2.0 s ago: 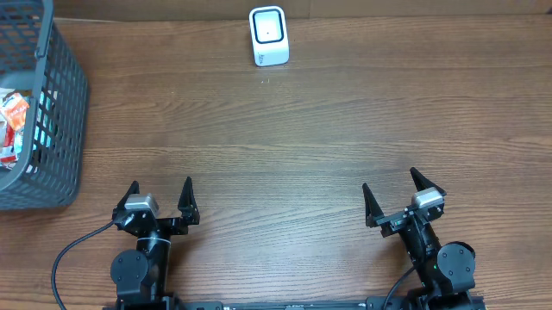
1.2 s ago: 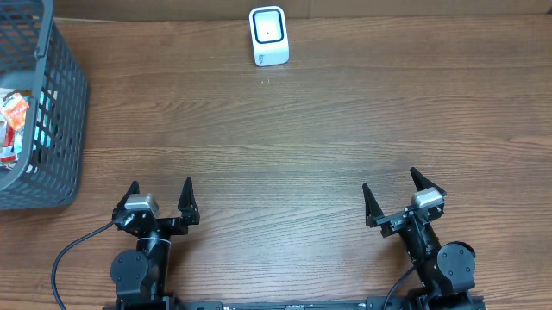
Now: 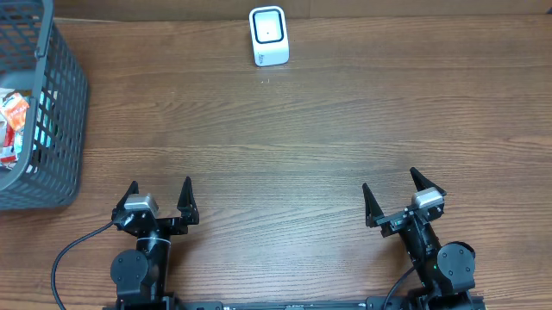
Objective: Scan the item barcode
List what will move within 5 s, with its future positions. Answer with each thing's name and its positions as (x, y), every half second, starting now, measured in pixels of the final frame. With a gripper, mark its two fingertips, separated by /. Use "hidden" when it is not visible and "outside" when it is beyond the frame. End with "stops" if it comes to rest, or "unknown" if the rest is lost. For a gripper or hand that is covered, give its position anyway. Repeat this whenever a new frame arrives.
robot's left gripper: (141, 182)/(185, 179) (141, 182)/(185, 179) (141, 184)/(186, 180) (132, 189)/(179, 184) (117, 192)/(167, 184) (120, 169)/(172, 160) (143, 142)/(151, 140) (118, 129)/(134, 125) (24, 83)/(82, 60) outside outside/(11, 98)

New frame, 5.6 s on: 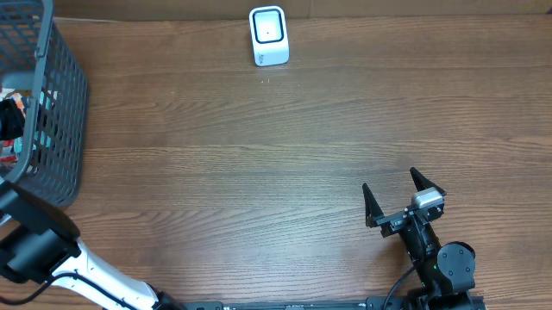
teal wipes packet: (30, 127) (30, 126) (26, 121) (23, 114) hidden (145, 62) (243, 95) (317, 122) (324, 130) (325, 134) (325, 137)
robot's left gripper: (7, 130)/(47, 114) (24, 136)/(59, 123) (33, 134)/(51, 127) outside/(7, 95) outside (113, 74)/(138, 65) (241, 113)/(262, 107) (305, 135)/(325, 129) (312, 143)/(330, 137) (315, 149)/(332, 143) (309, 151)/(340, 141)

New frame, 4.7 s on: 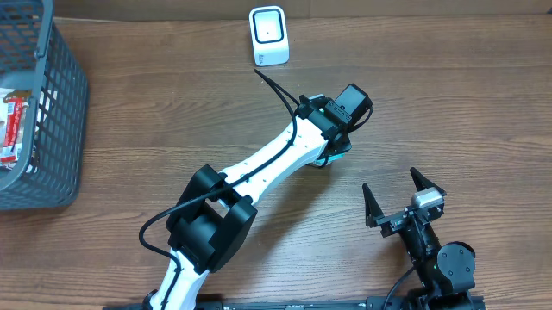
robot's left gripper: (314, 149)/(334, 143) (306, 152)/(343, 141) (303, 152)/(343, 143) (304, 134)/(347, 127) (296, 114)/(342, 116) (293, 116)/(339, 122) (292, 117)/(338, 123) (291, 119)/(336, 125) (290, 119)/(335, 125) (246, 92)/(294, 96) (66, 4)/(135, 4)

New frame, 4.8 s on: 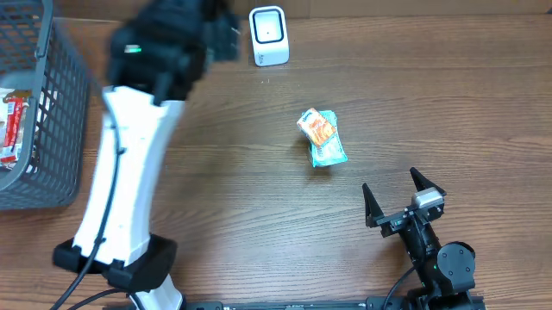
red stick packet: (11, 130) hidden hidden (11, 130) (11, 130) (11, 129) (10, 124) (15, 104) (37, 80) (123, 105) (187, 140)
beige and brown snack pouch: (17, 129) (17, 129) (17, 129) (17, 129) (17, 129) (17, 128) (14, 124) (21, 100) (45, 74) (129, 96) (191, 133)
robot's left gripper: (156, 22)/(215, 25) outside/(41, 10) outside outside/(17, 98) outside/(43, 117) (21, 128)/(37, 125) (28, 125)/(30, 124) outside (17, 52)/(20, 50) (146, 90)/(149, 89) (200, 125)/(202, 124)

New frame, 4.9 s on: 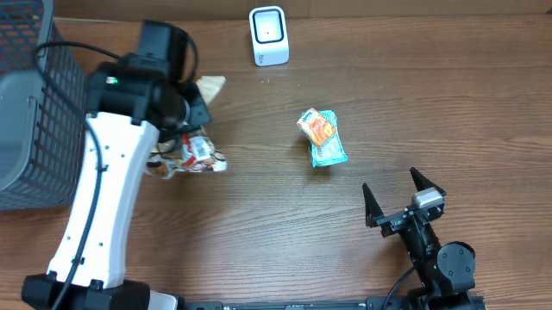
red stick packet: (179, 134) (219, 162) (223, 176) (229, 182) (231, 182) (233, 183) (233, 183) (214, 183) (204, 177) (200, 175) (200, 175)
beige and brown snack pouch: (184, 127) (219, 155) (224, 169) (229, 175) (227, 176) (226, 177) (226, 177) (212, 177) (201, 175) (197, 175) (197, 175)
robot's left gripper: (189, 122)/(192, 121) (225, 151)/(227, 150) (229, 167)/(231, 166) (236, 175)/(238, 174) (227, 179)/(247, 172) (218, 181)/(251, 173) (223, 187)/(250, 181) (210, 178)/(232, 176) (190, 165)/(215, 163) (182, 144)/(216, 142) (167, 97)/(214, 91)

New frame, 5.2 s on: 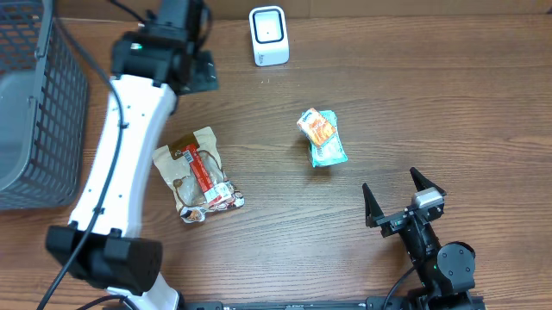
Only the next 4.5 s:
robot's left gripper: (146, 85)/(195, 74) (73, 102)/(120, 79) stops
robot's right gripper: (366, 186)/(410, 170) (366, 186)/(410, 170) (366, 186)/(410, 170) (366, 186)/(410, 170) (366, 186)/(410, 169) (371, 182)/(416, 169) (371, 182)/(415, 170) (391, 187)/(440, 171) (412, 180)/(467, 167) (364, 150)/(406, 140)

